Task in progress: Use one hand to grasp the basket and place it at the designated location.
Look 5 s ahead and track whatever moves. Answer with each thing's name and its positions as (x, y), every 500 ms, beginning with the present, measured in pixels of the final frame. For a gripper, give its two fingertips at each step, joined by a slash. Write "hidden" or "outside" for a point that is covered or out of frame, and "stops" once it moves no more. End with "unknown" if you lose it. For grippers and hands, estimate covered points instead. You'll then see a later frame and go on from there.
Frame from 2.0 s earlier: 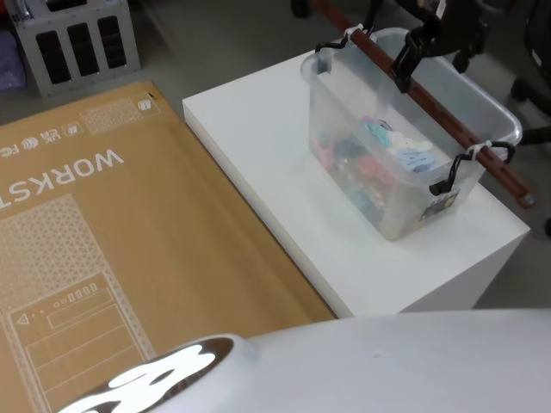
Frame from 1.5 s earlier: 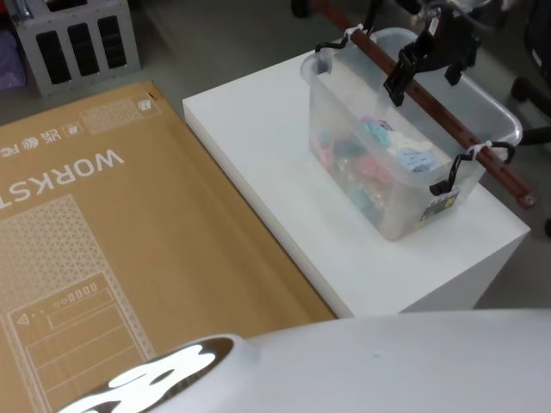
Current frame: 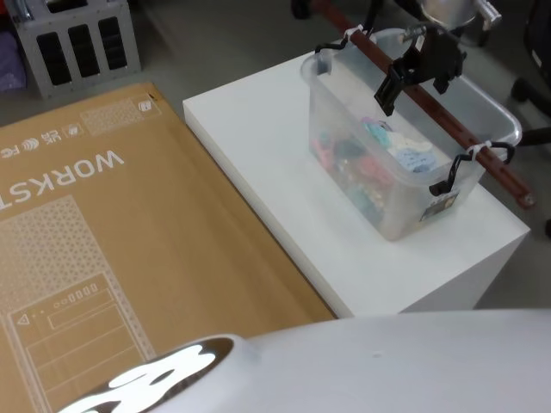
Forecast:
clear plastic basket with wooden handle: (401, 134) (401, 134) (401, 134) (401, 134) (403, 134) (409, 132) (405, 128) (399, 117) (392, 100) (383, 84) (372, 65)
robot's right gripper: (495, 144)/(467, 97) (499, 146)/(471, 100) (503, 146)/(475, 101) (493, 139)/(468, 97) (487, 128)/(473, 106) (487, 122)/(480, 111) (483, 118)/(476, 107) (476, 106)/(469, 94) (472, 89)/(465, 78) (467, 73)/(459, 61) (457, 50)/(450, 38)

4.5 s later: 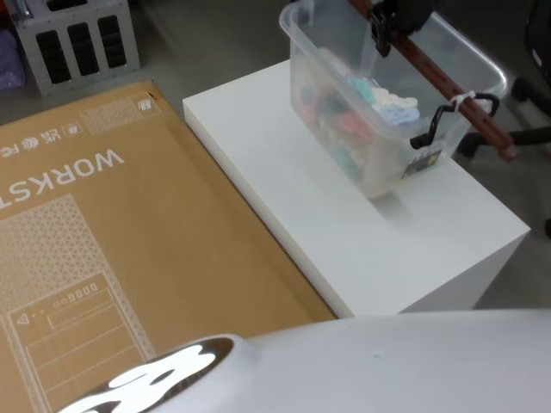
clear plastic basket with wooden handle: (383, 84) (372, 65) (363, 53) (353, 40) (334, 34) (309, 32) (282, 27) (253, 21) (227, 21) (203, 25) (186, 32)
robot's right gripper: (467, 73)/(459, 61) (457, 50)/(450, 38) (446, 33)/(438, 21) (436, 18)/(428, 7) (416, 16)/(406, 5) (387, 14)/(377, 3) (365, 7)/outside outside outside outside outside

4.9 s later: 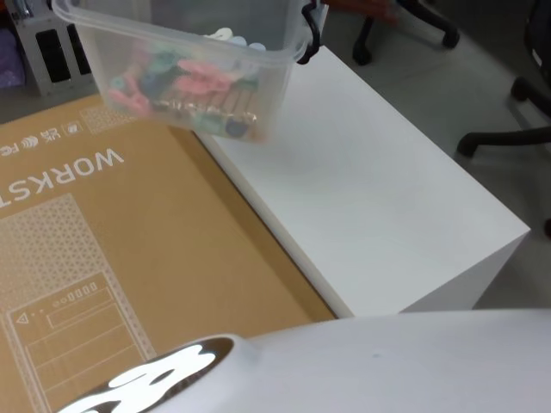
clear plastic basket with wooden handle: (190, 30) (171, 40) (151, 58) (140, 77) (132, 92) (122, 103) (112, 114) (102, 136) (98, 167) (92, 188) (73, 208)
robot's right gripper: outside (263, 4)/outside (241, 14)/(223, 9) (225, 35)/(207, 32) (219, 43)/(200, 40) (205, 55)/(186, 53) (194, 66)/(174, 65) (178, 85)/(157, 85) (171, 118)/(151, 120) (164, 137)/(143, 140) (145, 151)/(122, 155)

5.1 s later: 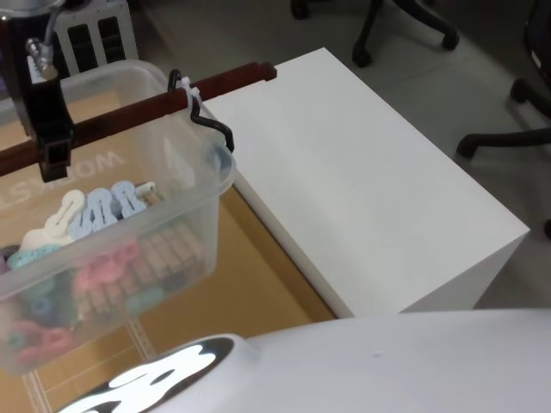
clear plastic basket with wooden handle: (69, 212) (62, 229) (54, 246) (54, 255) (56, 259) (58, 265) (62, 273) (66, 279) (71, 284) (74, 290) (78, 294)
robot's right gripper: (139, 155)/(116, 159) (128, 171)/(106, 175) (122, 188)/(100, 192) (120, 196)/(98, 199) (121, 200)/(100, 204) (122, 206)/(101, 210) (126, 214)/(105, 218) (129, 222)/(109, 225) (133, 227)/(113, 230) (135, 234)/(116, 238) (138, 239)/(118, 243)

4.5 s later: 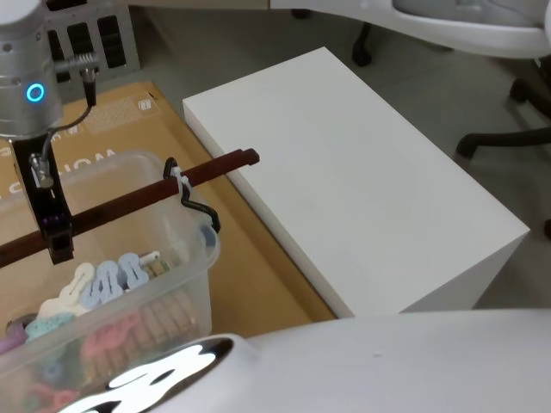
clear plastic basket with wooden handle: (74, 290) (78, 294) (83, 299) (85, 297) (87, 294) (89, 291) (85, 294) (88, 299) (90, 302) (91, 304) (92, 307)
robot's right gripper: (135, 234)/(116, 238) (138, 239)/(118, 243) (143, 243)/(123, 247) (148, 243)/(129, 247) (149, 242)/(130, 246) (151, 237)/(132, 241) (148, 240)/(129, 245) (149, 246)/(131, 250) (151, 248)/(133, 253) (153, 249)/(136, 254) (158, 255)/(141, 260)

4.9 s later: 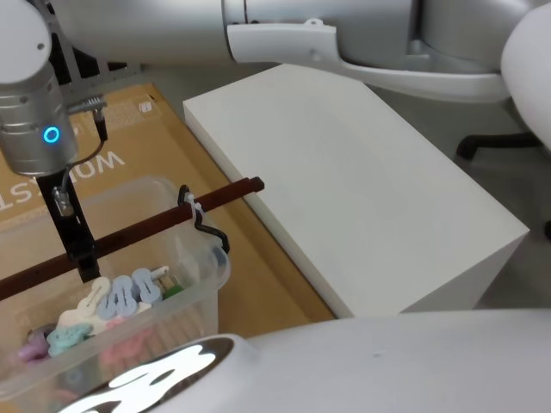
robot's right gripper: (158, 255)/(140, 259) (161, 258)/(144, 263) (168, 253)/(143, 259) (180, 239)/(125, 255) (171, 236)/(99, 254) (166, 220)/(93, 237) (156, 206)/(81, 221) (149, 188)/(73, 204) (163, 178)/(87, 195) (164, 191)/(87, 210) (184, 210)/(111, 230)

